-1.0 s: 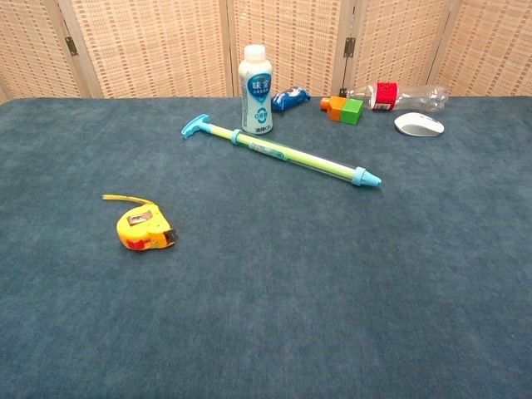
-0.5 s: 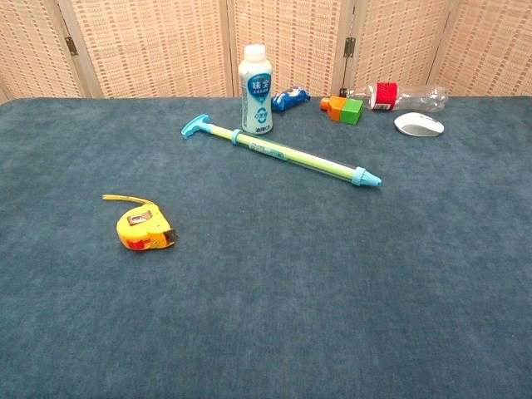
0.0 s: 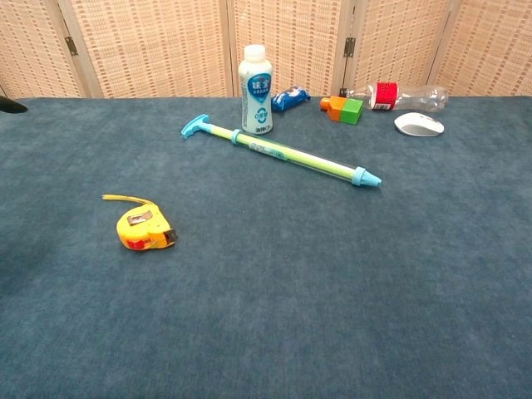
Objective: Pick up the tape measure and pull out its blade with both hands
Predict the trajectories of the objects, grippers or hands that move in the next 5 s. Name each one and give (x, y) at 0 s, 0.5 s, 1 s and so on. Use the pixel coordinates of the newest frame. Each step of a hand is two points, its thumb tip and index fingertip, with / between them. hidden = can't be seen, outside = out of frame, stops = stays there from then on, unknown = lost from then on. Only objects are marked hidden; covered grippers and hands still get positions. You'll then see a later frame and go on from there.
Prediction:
yellow tape measure: (145, 228) (145, 228) (145, 228) (139, 231) (138, 231) (137, 231) (137, 231) (137, 231) (138, 231) (139, 228) (142, 215)
left robot hand: (0, 148)/(26, 110) (77, 176)/(121, 164) (125, 197)/(157, 199) (115, 204)/(143, 207) (93, 236)/(139, 200) (92, 256)/(143, 201) (105, 251)/(151, 203) (111, 248)/(149, 208) (114, 247)/(146, 211) (119, 248)/(149, 208) (124, 235)/(150, 195)

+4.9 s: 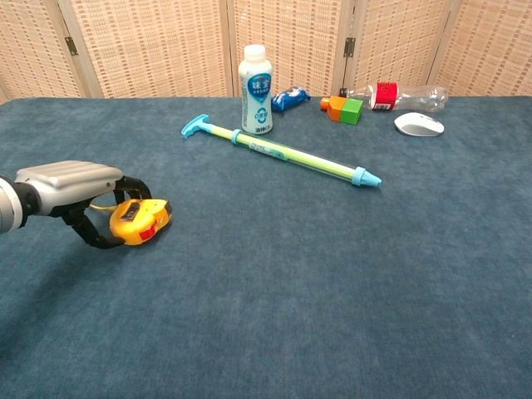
yellow tape measure: (141, 221) (150, 172) (182, 135) (217, 122) (243, 128) (250, 135) (246, 137) (242, 140) (238, 142) (218, 147) (183, 155)
left robot hand: (123, 241)/(149, 202) (133, 194)/(158, 151) (164, 159)/(189, 110) (198, 148)/(224, 95) (223, 155)/(251, 100) (230, 163)/(258, 106) (227, 164)/(255, 109) (223, 165)/(252, 113) (218, 168)/(246, 115) (199, 172)/(225, 122) (165, 179)/(188, 131)
right robot hand: outside outside (375, 119)/(338, 79) (347, 121)/(316, 88) (315, 126)/(291, 101) (304, 134)/(284, 109) (302, 136)/(290, 120) (304, 133)/(302, 124) (305, 130)/(308, 122) (317, 123)/(321, 116) (355, 102)/(359, 93)

